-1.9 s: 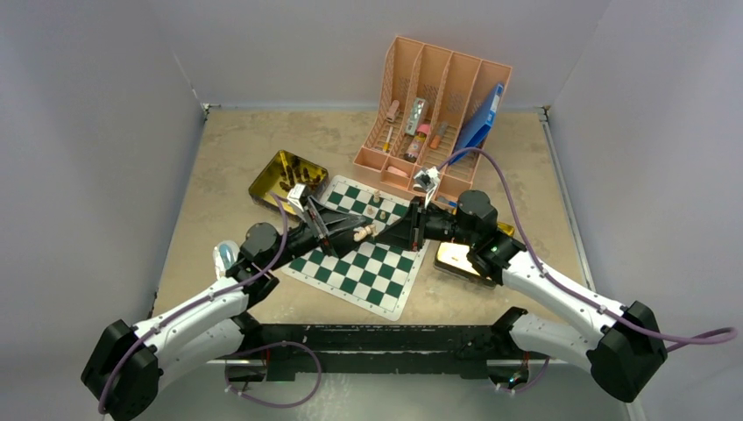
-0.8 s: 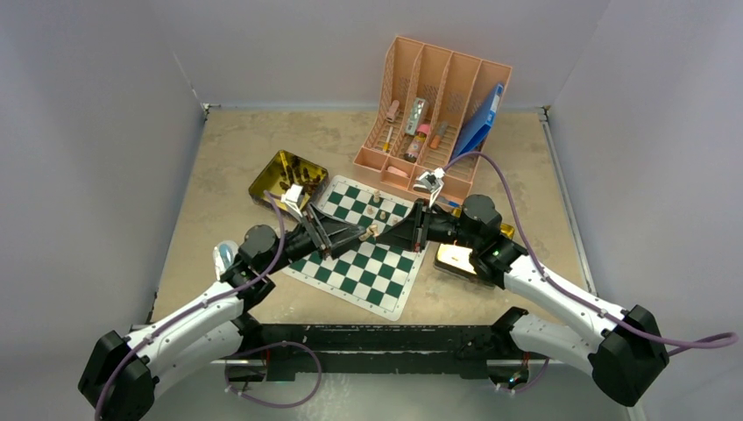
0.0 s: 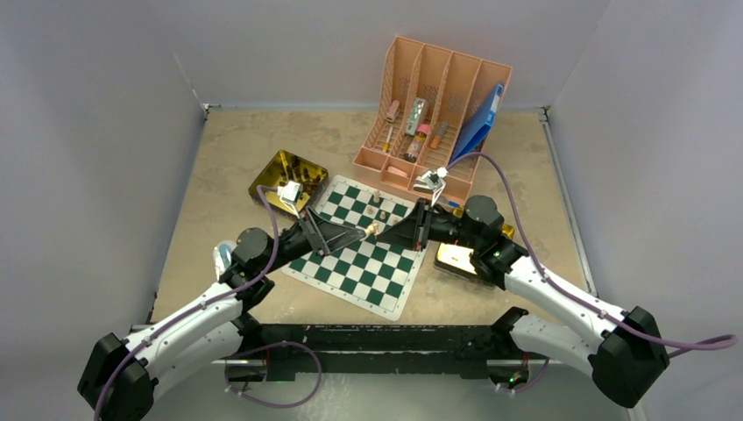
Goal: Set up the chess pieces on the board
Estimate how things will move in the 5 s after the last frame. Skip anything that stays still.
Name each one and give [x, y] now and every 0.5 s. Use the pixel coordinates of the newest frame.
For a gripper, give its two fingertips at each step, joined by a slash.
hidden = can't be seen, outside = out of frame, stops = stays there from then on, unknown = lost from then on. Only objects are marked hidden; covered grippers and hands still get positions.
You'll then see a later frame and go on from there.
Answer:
light wooden chess piece: [367, 233] [369, 234] [370, 235] [371, 238] [354, 227] hidden [333, 257] [334, 258] [333, 259] hidden hidden
light wooden chess piece: [374, 231] [377, 231] [378, 233] [378, 234] [388, 228] [399, 228] [405, 230] stops
robot's left gripper: [363, 231]/[364, 231] [362, 234]/[364, 233] [364, 234]/[365, 235] [366, 239]/[366, 240] [349, 229]/[350, 229] [343, 218]/[344, 218] [334, 246]/[335, 247] [332, 258]/[335, 259] [329, 263]/[336, 266] [337, 245]/[340, 247] [345, 209]/[348, 211]
robot's right gripper: [377, 236]/[378, 236] [380, 239]/[380, 238] [381, 239]/[382, 239] [381, 240]/[381, 240] [387, 236]/[388, 235] [403, 235]/[405, 234] stops

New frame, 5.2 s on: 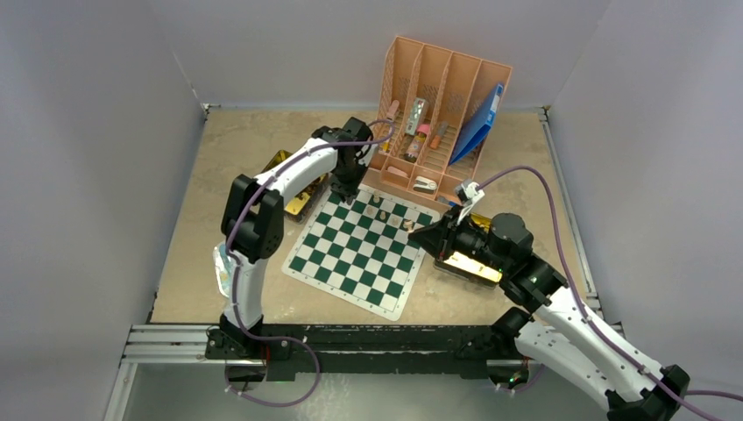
light wooden chess piece: [407, 227] [407, 225] [408, 224] [409, 223] [409, 223] [409, 223] [409, 223] [406, 225] [397, 233] [383, 247] [375, 250]
robot's left gripper: [347, 201]/[350, 203] [348, 195]/[352, 197] [347, 197]/[351, 199] [347, 197]/[351, 199] [348, 196]/[351, 197] [350, 192]/[353, 194] [348, 191]/[355, 195] [346, 185]/[355, 189] [346, 169]/[353, 178] [364, 230]/[358, 251] [373, 240]/[365, 258]
robot's right gripper: [410, 233]/[412, 232] [410, 231]/[411, 230] [411, 229]/[412, 228] [411, 229]/[412, 228] [411, 229]/[412, 228] [410, 229]/[411, 228] [410, 228]/[412, 227] [410, 228]/[411, 227] [400, 239]/[401, 237] [384, 254]/[385, 252] [377, 256]/[378, 255]

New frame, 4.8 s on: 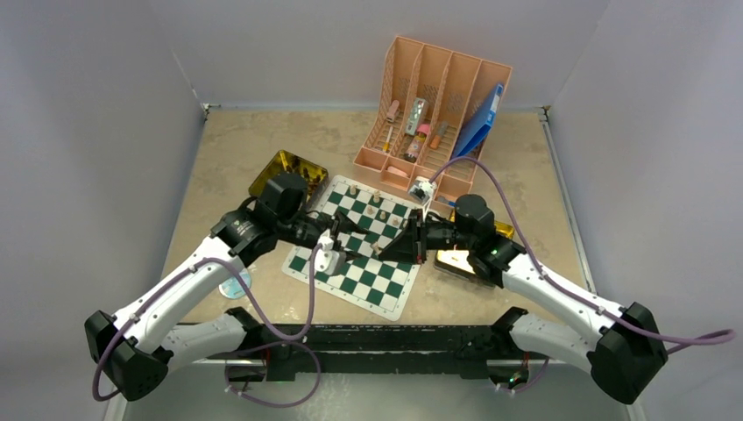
robot's left gripper: [370, 235]/[362, 256] [379, 249]/[370, 263] [378, 249]/[375, 254] [380, 243]/[380, 250] [383, 234]/[384, 241] [381, 234]/[383, 243] [352, 228]/[367, 252] [315, 221]/[346, 239] [303, 235]/[334, 253] [295, 235]/[327, 252] [295, 235]/[327, 252]
robot's right gripper: [379, 255]/[379, 254] [375, 257]/[376, 256] [380, 252]/[381, 250] [385, 239]/[386, 235] [383, 238]/[385, 234] [384, 235]/[384, 234] [398, 214]/[400, 214] [405, 202]/[407, 202] stops

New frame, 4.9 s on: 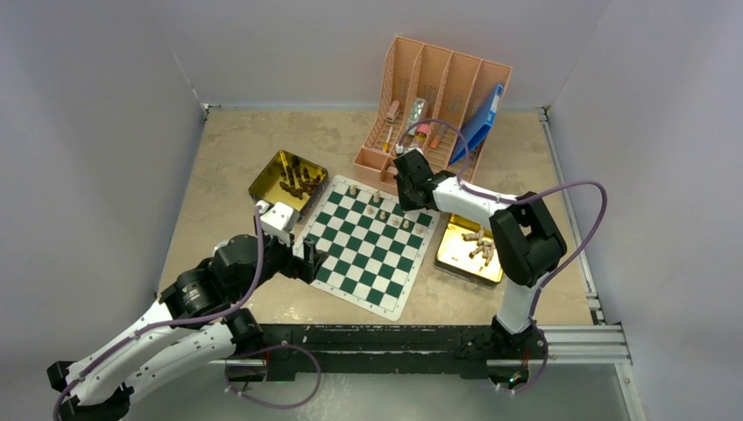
robot's right gripper: [405, 205]/[407, 205] [402, 203]/[404, 203] [401, 205]/[403, 205] [399, 203]/[405, 202] [402, 196]/[410, 195] [438, 197]/[446, 198] [474, 204]/[480, 209] [479, 224]/[484, 231] [470, 229]/[474, 237] stops

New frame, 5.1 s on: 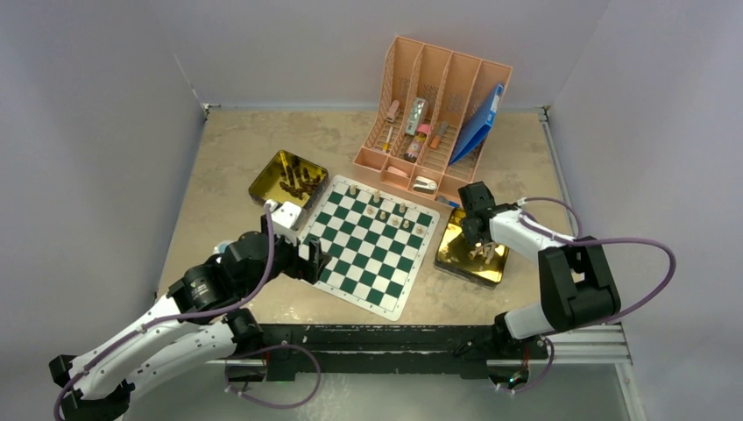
light wooden chess piece: hidden [472, 243] hidden hidden [396, 230] [386, 251] [379, 257] [379, 259] [385, 253] stops
robot's left gripper: [299, 238]/[330, 255] [300, 237]/[330, 254] [326, 235]/[349, 261] [363, 248]/[363, 284] [379, 245]/[372, 277] [383, 241]/[376, 268] [389, 246]/[382, 265] [381, 257]/[379, 261] [388, 253]/[388, 259] [388, 260]/[389, 266] [389, 259]/[390, 264]
robot's right gripper: [468, 230]/[470, 235] [472, 223]/[474, 227] [474, 207]/[476, 210] [430, 201]/[433, 202] [394, 243]/[395, 242] [389, 257]/[389, 256] [381, 266]/[382, 265] [381, 267]/[382, 265] [393, 247]/[395, 238] [396, 249]/[397, 237] [392, 256]/[392, 248]

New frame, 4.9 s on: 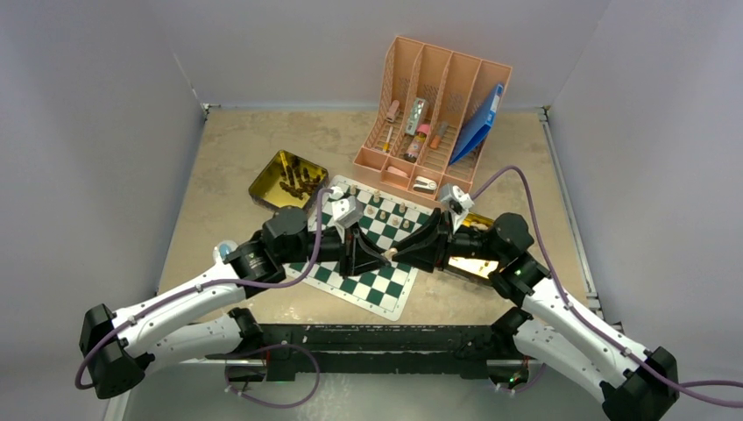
light wooden chess piece: [389, 254] [389, 257] [389, 234] [413, 199] hidden hidden hidden hidden [414, 213] stops
robot's left gripper: [389, 258]/[390, 262] [389, 262]/[390, 266] [372, 242]/[386, 259] [326, 223]/[351, 247] [312, 228]/[340, 254] [310, 231]/[339, 257] [311, 232]/[339, 259] [311, 232]/[338, 259] [310, 233]/[338, 259] [311, 233]/[339, 259] [309, 240]/[338, 260]
robot's right gripper: [392, 255]/[392, 247] [391, 255]/[391, 253] [393, 232]/[393, 232] [419, 194]/[419, 194] [415, 205]/[415, 205] [414, 205]/[414, 205] [413, 209]/[414, 209] [411, 208]/[417, 208] [413, 205]/[420, 205] [429, 186]/[437, 187] [466, 177]/[474, 182]

